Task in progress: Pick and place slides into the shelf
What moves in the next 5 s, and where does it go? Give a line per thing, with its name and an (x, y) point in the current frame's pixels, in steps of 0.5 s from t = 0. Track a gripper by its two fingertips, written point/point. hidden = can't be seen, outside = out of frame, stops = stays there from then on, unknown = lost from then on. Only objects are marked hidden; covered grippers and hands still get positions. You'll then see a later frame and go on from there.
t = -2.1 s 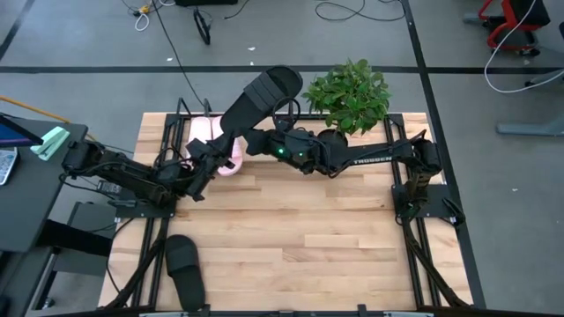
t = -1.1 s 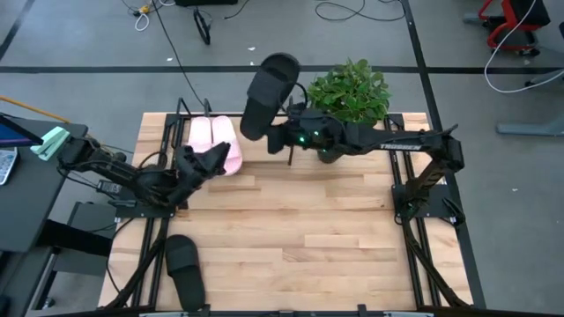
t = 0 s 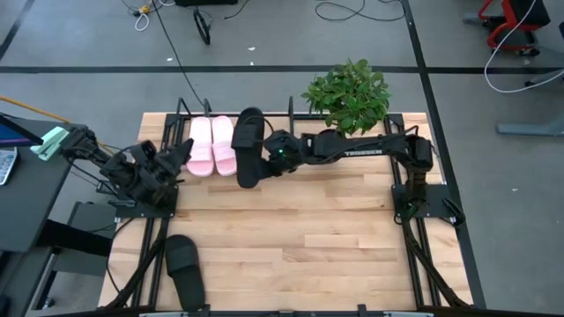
black slide sandal: (248, 147) (256, 142) (259, 136) (253, 140) (242, 137) (246, 133) stops
robot's right gripper: (253, 174)/(256, 173) (257, 168)/(260, 167) (258, 162)/(261, 162) (255, 167)/(258, 167) (246, 164)/(249, 164) (255, 159)/(258, 159) (254, 157)/(257, 156) stops

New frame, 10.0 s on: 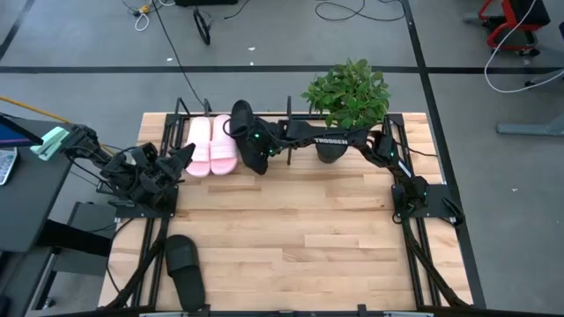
robot's left gripper: (193, 145)/(190, 148) (193, 145)/(190, 148) (194, 145)/(190, 148) (194, 145)/(190, 148) (190, 147)/(186, 150) (191, 167)/(188, 172) (200, 210)/(196, 215) (199, 241)/(197, 245) (173, 245)/(174, 249) (173, 241)/(174, 248) (175, 245)/(177, 258)
robot's right gripper: (252, 161)/(260, 147) (254, 160)/(261, 144) (262, 167)/(265, 151) (262, 169)/(261, 152) (254, 200)/(254, 184) (237, 230)/(241, 216) (242, 252)/(245, 238) (255, 292)/(259, 276) (243, 285)/(249, 270) (237, 271)/(244, 258) (237, 271)/(244, 258)

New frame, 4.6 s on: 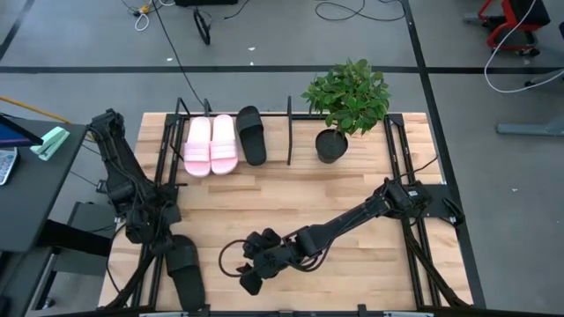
black slide sandal: (185, 272) (186, 274) (186, 276) (187, 279) (188, 284) (191, 259) (200, 233) (210, 220) (229, 196) (253, 162) (260, 139)
robot's left gripper: (173, 241)/(175, 250) (174, 245)/(177, 259) (176, 255)/(178, 269) (178, 258)/(178, 264) (177, 267)/(177, 267) (182, 256)/(182, 257) (187, 228)/(187, 229) (199, 213)/(199, 214) (218, 198)/(217, 199) (242, 160)/(241, 161) (249, 128)/(249, 128)
robot's right gripper: (237, 271)/(244, 258) (237, 271)/(244, 258) (237, 272)/(244, 259) (237, 272)/(244, 258) (238, 273)/(244, 259) (239, 266)/(244, 251) (249, 245)/(254, 229) (252, 242)/(257, 226) (252, 236)/(258, 221) (256, 238)/(263, 223) (263, 235)/(270, 220)

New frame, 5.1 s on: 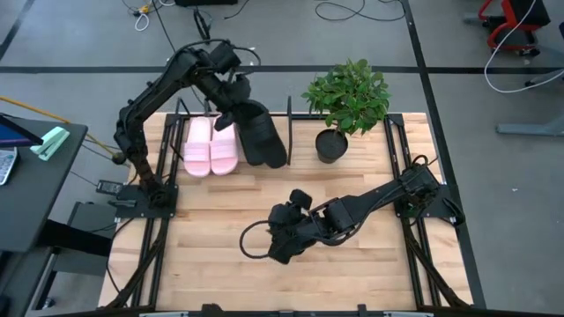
black slide sandal: (262, 134) (260, 135) (263, 127) (267, 133) (271, 140) (273, 144) (274, 141) (275, 135) (268, 131) (270, 131) (276, 132)
robot's left gripper: (249, 125)/(249, 125) (248, 126)/(248, 126) (246, 114)/(246, 115) (249, 117)/(249, 117) (253, 122)/(253, 122) (255, 128)/(254, 128) (253, 122)/(252, 123) (242, 100)/(242, 101) (230, 93)/(230, 95) stops
robot's right gripper: (267, 231)/(273, 216) (276, 197)/(279, 183) (287, 185)/(283, 172) (289, 171)/(284, 159) (298, 178)/(293, 165) (297, 174)/(294, 166) (296, 173)/(295, 169) (281, 158)/(281, 154) (260, 143)/(262, 140) (265, 143)/(266, 140) (273, 140)/(274, 137)

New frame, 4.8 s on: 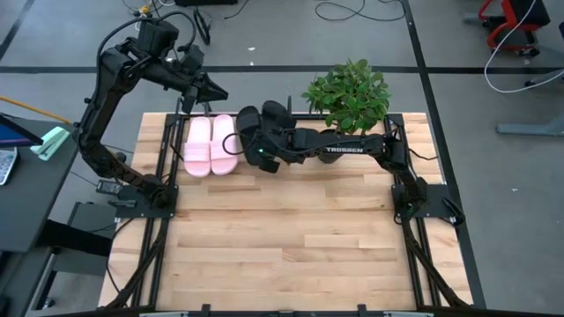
robot's left gripper: (228, 95)/(228, 98) (228, 96)/(228, 98) (228, 96)/(228, 98) (228, 95)/(228, 98) (228, 95)/(228, 97) (228, 94)/(228, 96) (228, 94)/(228, 97) (228, 94)/(228, 97) (228, 95)/(228, 97) (227, 97)/(227, 100) (219, 110)/(219, 111)
robot's right gripper: (270, 139)/(271, 136) (274, 145)/(275, 142) (274, 158)/(275, 155) (274, 163)/(274, 160) (272, 165)/(273, 162) (269, 166)/(270, 163) (269, 167)/(270, 164) (268, 172)/(271, 163) stops

